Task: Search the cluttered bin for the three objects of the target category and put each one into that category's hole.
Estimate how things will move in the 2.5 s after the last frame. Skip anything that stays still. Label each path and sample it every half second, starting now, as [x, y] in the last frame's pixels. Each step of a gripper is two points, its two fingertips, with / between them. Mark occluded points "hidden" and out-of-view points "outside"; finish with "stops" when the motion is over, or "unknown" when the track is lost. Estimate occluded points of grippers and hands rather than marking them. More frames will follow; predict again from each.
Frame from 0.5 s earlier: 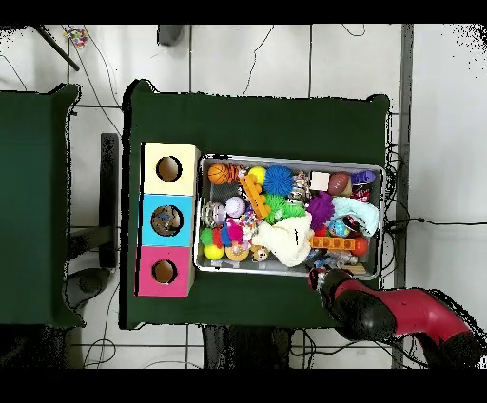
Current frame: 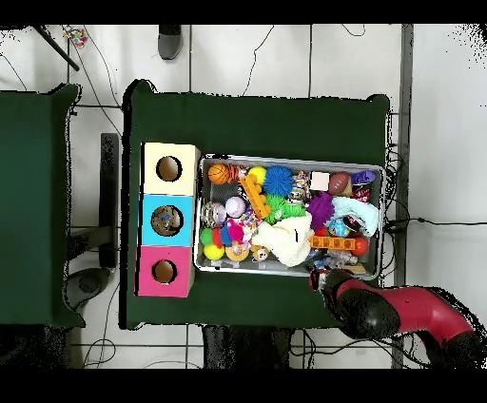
robot gripper: [312, 271]/[310, 284] [310, 270]/[309, 284] [311, 268]/[310, 282] [317, 261]/[316, 274] [319, 249]/[318, 263] [310, 238]/[310, 252]

